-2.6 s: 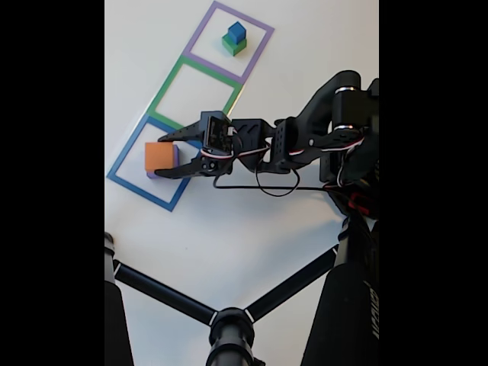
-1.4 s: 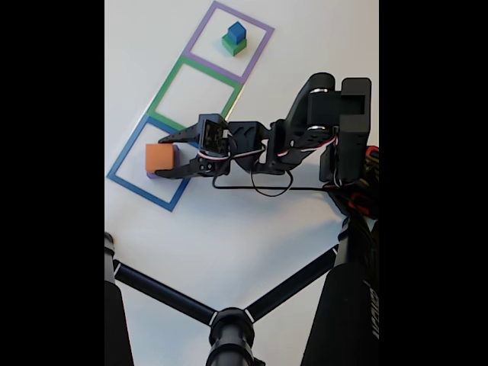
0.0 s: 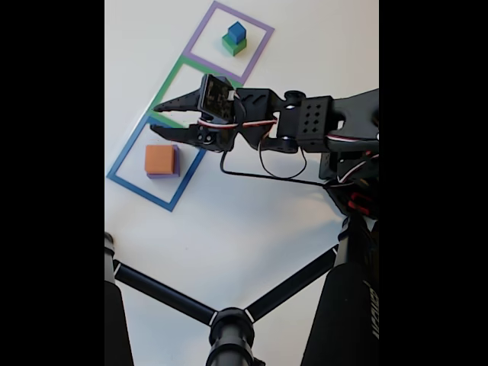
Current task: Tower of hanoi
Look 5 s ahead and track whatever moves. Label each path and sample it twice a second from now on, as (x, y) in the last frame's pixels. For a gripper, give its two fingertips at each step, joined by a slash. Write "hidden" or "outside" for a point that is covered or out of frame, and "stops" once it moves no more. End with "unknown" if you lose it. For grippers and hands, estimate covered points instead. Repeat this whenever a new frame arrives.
small blue cube: (237, 33) (237, 33) (237, 33) (237, 33) (237, 33) (237, 33) (237, 33) (237, 33) (237, 33) (236, 31) (229, 25)
black robot gripper: (154, 108)/(151, 127) (241, 55)/(236, 66) (316, 20)/(309, 29) (312, 7)/(295, 19) (299, 4)/(274, 20) (274, 13)/(244, 35) (252, 21)/(219, 47) (248, 21)/(219, 45) (243, 23)/(221, 40) (241, 24)/(227, 36) (236, 19)/(221, 30)

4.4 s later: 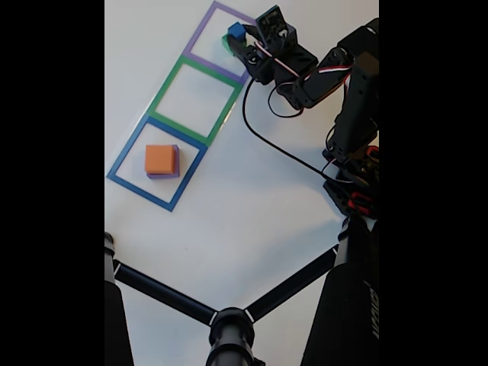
small blue cube: (237, 32) (230, 26) (248, 21) (238, 34) (220, 51) (201, 72) (193, 85) (195, 89) (197, 93) stops
black robot gripper: (242, 25)/(228, 37) (237, 20)/(222, 32) (254, 13)/(239, 29) (243, 25)/(230, 42) (224, 41)/(213, 60) (205, 63)/(194, 81) (197, 77)/(188, 93) (198, 80)/(189, 97) (200, 83)/(188, 103) (199, 83)/(185, 111) (204, 58)/(192, 79)

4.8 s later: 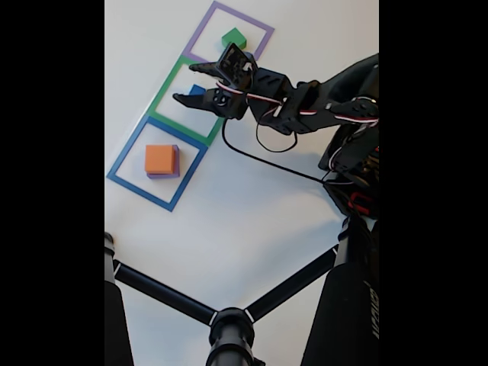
black robot gripper: (190, 67)/(174, 96) (224, 45)/(220, 53) (269, 19)/(264, 25) (296, 2)/(283, 10) (276, 7)/(240, 32) (265, 14)/(228, 41) (255, 21)/(220, 48) (247, 28)/(214, 55) (246, 30)/(216, 53) (246, 31)/(223, 49) (244, 29)/(226, 44)

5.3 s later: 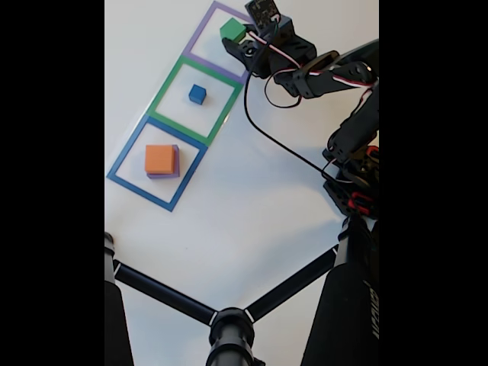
green cube: (233, 31) (234, 26) (262, 49) (265, 80) (200, 108) (165, 133) (160, 147) (154, 151) stops
black robot gripper: (242, 25)/(223, 40) (245, 18)/(225, 37) (273, 33)/(252, 67) (270, 61)/(257, 101) (202, 91)/(195, 126) (167, 118)/(162, 147) (163, 133)/(158, 161) (155, 137)/(151, 164) (154, 140)/(151, 167) (152, 140)/(149, 174) (144, 130)/(140, 169)

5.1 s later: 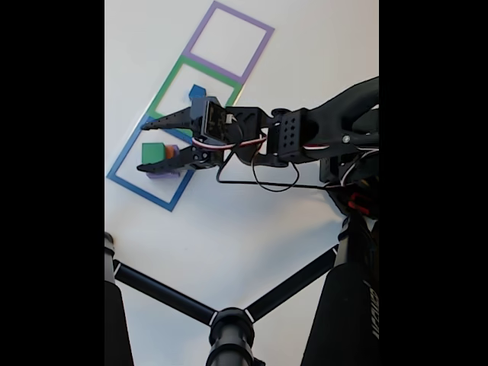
black robot gripper: (142, 127)/(138, 168) (194, 87)/(191, 104) (266, 45)/(262, 56) (276, 38)/(267, 55) (249, 49)/(234, 76) (222, 60)/(200, 97) (209, 68)/(188, 107) (203, 74)/(184, 112) (203, 80)/(185, 114) (201, 82)/(188, 104) (199, 81)/(190, 97)

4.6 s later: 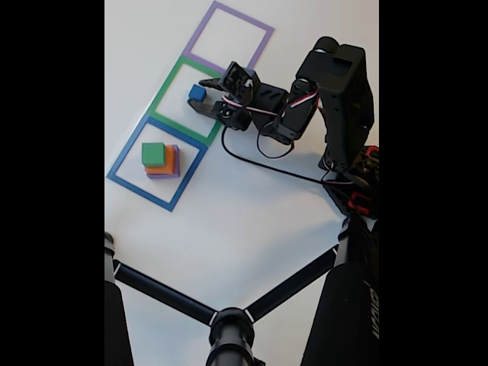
small blue cube: (197, 94) (198, 90) (214, 83) (231, 75) (237, 79) (206, 98) (162, 124) (154, 135) (154, 142) (154, 147) (151, 148)
black robot gripper: (200, 82)/(188, 101) (199, 81)/(190, 96) (214, 72)/(204, 91) (228, 63)/(219, 87) (233, 65)/(225, 92) (201, 85)/(196, 112) (157, 112)/(155, 133) (151, 124)/(147, 146) (150, 130)/(148, 152) (149, 136)/(147, 156) (146, 137)/(144, 158)

